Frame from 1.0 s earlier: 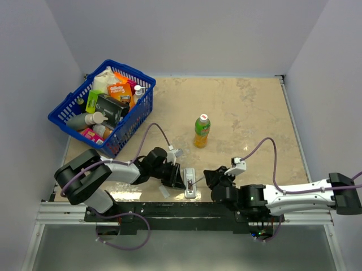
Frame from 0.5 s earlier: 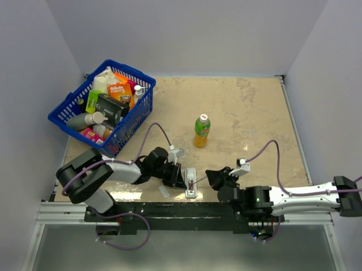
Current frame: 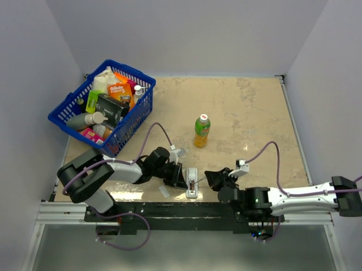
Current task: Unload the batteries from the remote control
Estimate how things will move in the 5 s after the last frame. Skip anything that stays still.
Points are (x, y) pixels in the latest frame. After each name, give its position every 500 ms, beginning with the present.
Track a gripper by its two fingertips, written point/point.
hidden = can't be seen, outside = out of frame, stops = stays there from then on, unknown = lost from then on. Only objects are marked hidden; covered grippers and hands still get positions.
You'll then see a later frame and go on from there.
small dark battery: (191, 185) (191, 185) (191, 185) (190, 184) (189, 185) (179, 181) (176, 180) hidden hidden hidden hidden
robot's left gripper: (186, 187)/(188, 187) (187, 186)/(188, 187) (187, 184)/(188, 184) (186, 183)/(188, 183) (186, 182)/(188, 183) (188, 173)/(191, 174) (186, 175)/(189, 175) (184, 179)/(187, 180) (185, 180)/(188, 181) stops

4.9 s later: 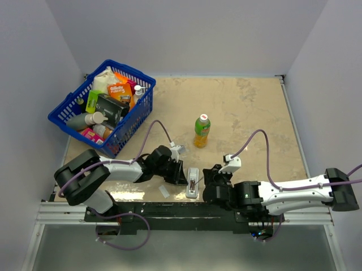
thin clear-handled screwdriver: (203, 178) (201, 178) (202, 178) (201, 177) (201, 173) (201, 173) (218, 166) (230, 156) (225, 157) (224, 159) (223, 160)
small dark battery: (193, 185) (193, 185) (193, 185) (189, 183) (181, 183) (174, 185) stops
robot's left gripper: (186, 183)/(188, 183) (186, 183)/(188, 184) (185, 183)/(187, 183) (178, 173)/(181, 174) (167, 165)/(173, 166) (164, 164)/(173, 166) (153, 147)/(170, 153) (149, 146)/(167, 151) (148, 145)/(165, 151) (148, 139)/(166, 145) (150, 121)/(168, 127)
robot's right gripper: (205, 169)/(207, 170) (204, 171)/(206, 171) (205, 171)/(206, 171) (205, 169)/(206, 169) (202, 165)/(204, 165) (202, 164)/(203, 165) (230, 160)/(231, 160) (235, 145)/(237, 146) (226, 148)/(232, 151) (224, 131)/(243, 137) (217, 137)/(233, 139)

